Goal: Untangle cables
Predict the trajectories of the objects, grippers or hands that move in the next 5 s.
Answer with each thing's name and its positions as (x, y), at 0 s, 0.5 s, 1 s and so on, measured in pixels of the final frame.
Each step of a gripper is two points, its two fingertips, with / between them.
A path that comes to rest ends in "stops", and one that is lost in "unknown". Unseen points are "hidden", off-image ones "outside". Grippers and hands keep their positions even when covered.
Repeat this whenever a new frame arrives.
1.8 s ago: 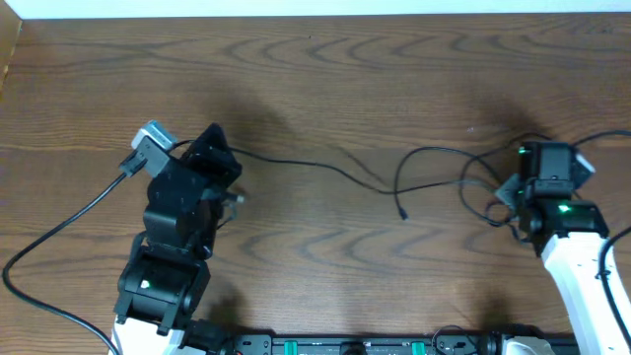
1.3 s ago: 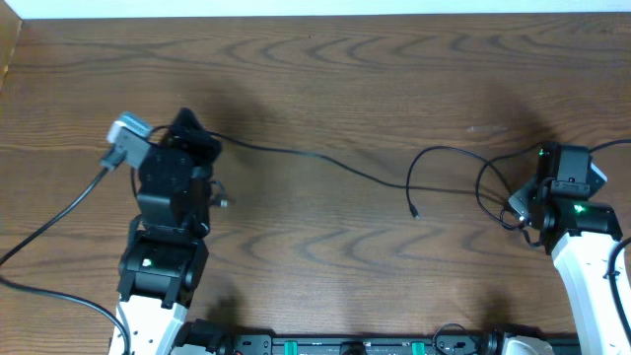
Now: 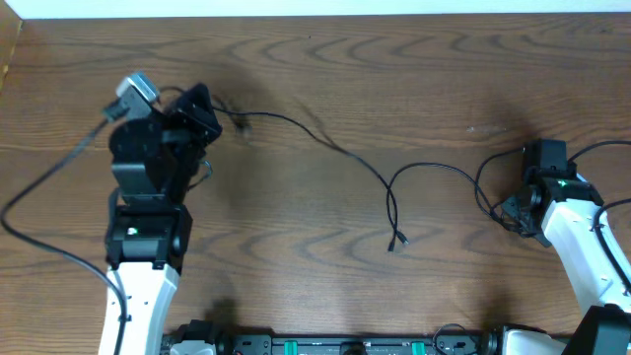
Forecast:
black USB cable with blue-tinted plug: (301, 143) (320, 166) (337, 176) (340, 177) (340, 178) (342, 177) (347, 176) (369, 181) (391, 186) (399, 187) (398, 185)
black cable with small plugs: (476, 191) (463, 176) (458, 174) (457, 174) (457, 175) (471, 117) (486, 57) (492, 48) (498, 38) (536, 42) (594, 55)
robot's left gripper: (201, 88)/(203, 86) (226, 115)/(227, 114) (242, 141)/(243, 139) (242, 144)/(244, 143) (242, 146)/(244, 145) (242, 149)/(244, 148) (242, 151)/(244, 150) (278, 145)/(279, 145) (326, 168)/(327, 169) (327, 169)/(329, 170) (323, 164)/(325, 165)
robot's right gripper: (535, 221)/(535, 221) (503, 190)/(503, 190) (490, 202)/(506, 211) (489, 196)/(533, 221) (483, 199)/(510, 214) (497, 184)/(497, 184) (587, 40)/(587, 40) outside outside outside outside

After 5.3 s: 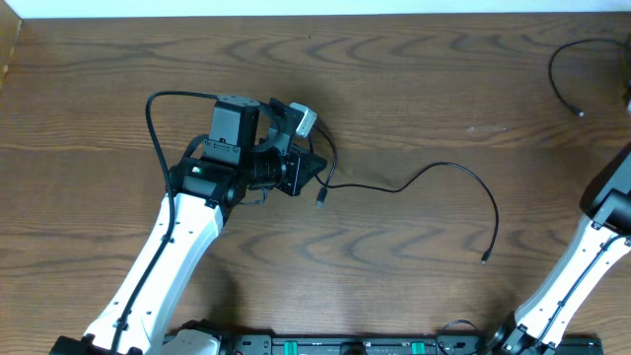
black USB cable with blue-tinted plug: (398, 185) (398, 185) (426, 174) (438, 179) (450, 185) (461, 191) (461, 191) (457, 189) (450, 187) (436, 189) (413, 185)
robot's left gripper: (323, 163)/(325, 163) (324, 161)/(325, 161) (365, 124)/(368, 125) (403, 186)/(418, 193) (380, 192)/(382, 193) (373, 189)/(374, 189) (372, 189)/(374, 189) (375, 191)/(377, 192) (366, 191)/(385, 200) (345, 182)/(385, 199) (352, 158)/(387, 166)
robot's right gripper: outside outside outside (583, 14)/(625, 45) (530, 96)/(572, 133) (501, 152)/(535, 189) (501, 165)/(522, 193) (499, 166)/(503, 170) (472, 160)/(472, 160) (441, 167)/(441, 167) (396, 170)/(418, 173)

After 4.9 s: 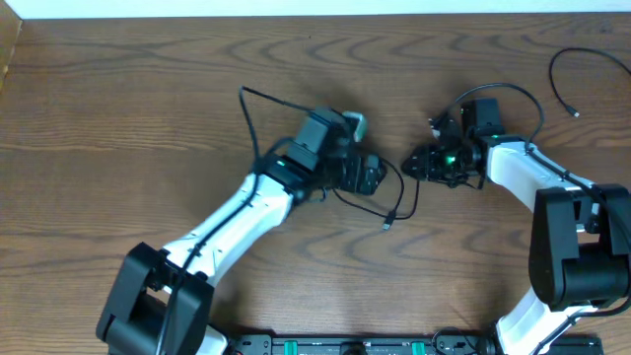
black USB cable with blue-tinted plug: (415, 185) (407, 182) (411, 180) (412, 179) (412, 179) (414, 176) (414, 176) (414, 176) (444, 139) (461, 129) (472, 127)
robot's left gripper: (349, 162)/(387, 171) (344, 164)/(376, 166) (344, 167)/(375, 169) (344, 167)/(375, 169) (344, 167)/(375, 169) (344, 167)/(375, 169) (297, 184)/(338, 182) (283, 181)/(325, 180) stops
robot's right gripper: (402, 169)/(421, 173) (382, 171)/(409, 174) (391, 173)/(416, 176) (386, 171)/(423, 176) (383, 179)/(417, 179) (404, 176)/(413, 177) (409, 173)/(409, 173) (417, 172)/(417, 172) (460, 97)/(460, 97) (505, 74)/(505, 74) (519, 144)/(522, 145)

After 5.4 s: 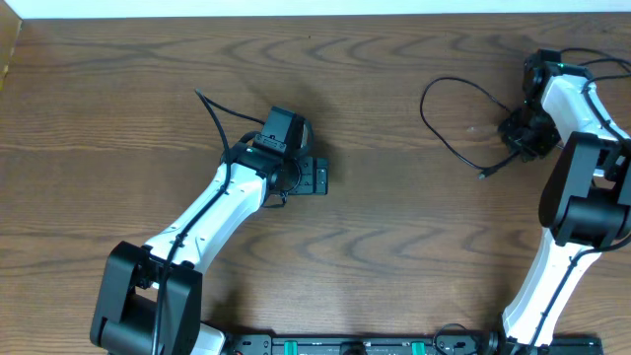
black USB cable with blue-tinted plug: (481, 126) (481, 123) (479, 89) (446, 84) (464, 74) (482, 65) (498, 57) (501, 57) (500, 57) (493, 50) (461, 37)
robot's right gripper: (516, 152)/(527, 159) (521, 144)/(522, 144) (499, 100)/(499, 100) (457, 80)/(457, 80) (485, 9)/(485, 9) (518, 8)/(523, 8) (521, 51)/(560, 60) (582, 73)/(618, 91) (591, 101)/(603, 108) (600, 87)/(600, 87) outside

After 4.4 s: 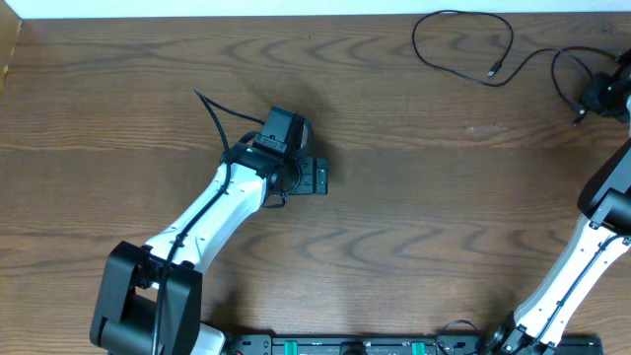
black USB cable with blue-tinted plug: (499, 54) (469, 35) (453, 43) (467, 45) (477, 47) (488, 47) (490, 47) (490, 47) (490, 47) (491, 47) (498, 47)
robot's right gripper: (597, 99)/(597, 99) outside (471, 49)/(471, 49) (452, 54)/(493, 40) (483, 22)/(534, 17) (557, 68)/(566, 71) (593, 91)/(629, 113) outside outside outside outside

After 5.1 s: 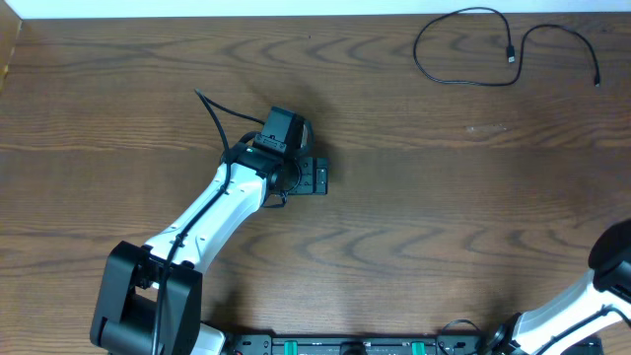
black cable with small plugs: hidden hidden (620, 73) (617, 105) (613, 137) (612, 143) stops
robot's right gripper: outside outside outside outside outside (610, 39)/outside (517, 125)/(594, 104) (486, 225)/(569, 179) (498, 317)/(596, 269) outside outside

